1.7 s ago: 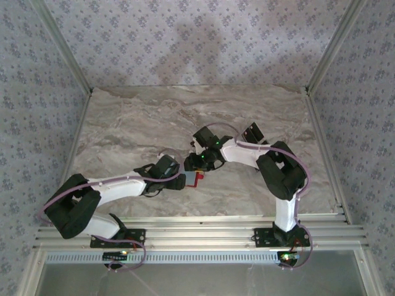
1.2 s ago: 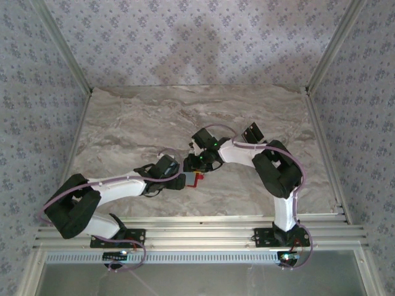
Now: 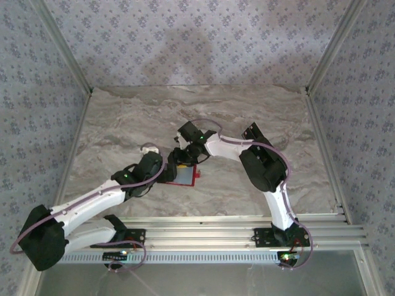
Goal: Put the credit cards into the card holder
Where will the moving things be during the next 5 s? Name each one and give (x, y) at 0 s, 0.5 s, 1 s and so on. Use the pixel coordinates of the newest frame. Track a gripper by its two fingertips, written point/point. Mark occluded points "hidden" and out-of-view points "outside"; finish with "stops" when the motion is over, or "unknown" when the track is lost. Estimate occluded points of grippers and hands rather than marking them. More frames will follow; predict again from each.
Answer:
robot's left gripper: (150, 169)/(172, 168) (154, 173)/(175, 174) (155, 177)/(176, 179) (155, 176)/(176, 178) (155, 176)/(176, 178) (155, 177)/(176, 178) (152, 172)/(174, 173) (144, 167)/(166, 165) (142, 168)/(164, 166) (143, 168)/(165, 165) (146, 164)/(167, 161)
robot's right gripper: (170, 166)/(178, 166) (169, 167)/(177, 168) (170, 168)/(177, 168) (178, 164)/(186, 165) (180, 166)/(188, 167) (178, 166)/(186, 167) (175, 168)/(183, 169) (167, 167)/(175, 167) (160, 168)/(168, 168) (160, 167)/(169, 167) (164, 161)/(172, 161)

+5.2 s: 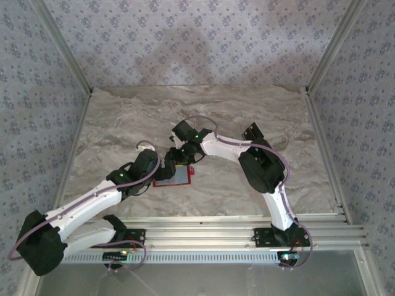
red card holder: (172, 175) (173, 175) (182, 175) stops
black credit card: hidden hidden hidden (257, 162) (257, 162) (257, 162) (257, 162) (255, 162) (253, 160) (240, 160) (216, 166)
robot's left gripper: (148, 167)/(170, 164) (146, 172)/(168, 169) (146, 172)/(167, 170) (150, 174)/(171, 173) stops
robot's right gripper: (167, 165)/(175, 165) (175, 173)/(181, 173) (184, 172)/(190, 171) (198, 153)/(207, 152) (236, 153)/(245, 152) (247, 155)/(257, 154) (252, 160)/(260, 160) (253, 160)/(258, 160) (255, 160)/(255, 160) (238, 148)/(238, 148) (197, 161)/(198, 161)

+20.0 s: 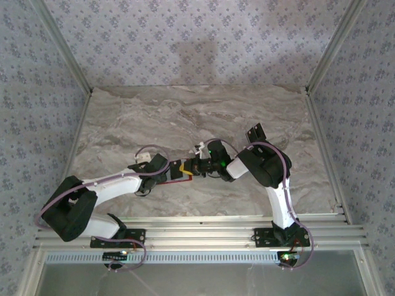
red card holder: (173, 171) (173, 171) (173, 171) (173, 171) (173, 171) (174, 171) (174, 171) (180, 171) stops
black credit card: (176, 170) (175, 170) (176, 170) (175, 169) (175, 169) (175, 169) (176, 170) (182, 170) (185, 170) (182, 171) (179, 171)
robot's right gripper: (180, 169)/(181, 169) (179, 169)/(179, 169) (180, 168)/(181, 169) (179, 168)/(180, 169) (177, 169)/(177, 169) (173, 168)/(176, 170) (176, 169)/(182, 171) (185, 170)/(193, 172) (189, 164)/(191, 164) (191, 170)/(191, 170) (185, 172)/(185, 172)

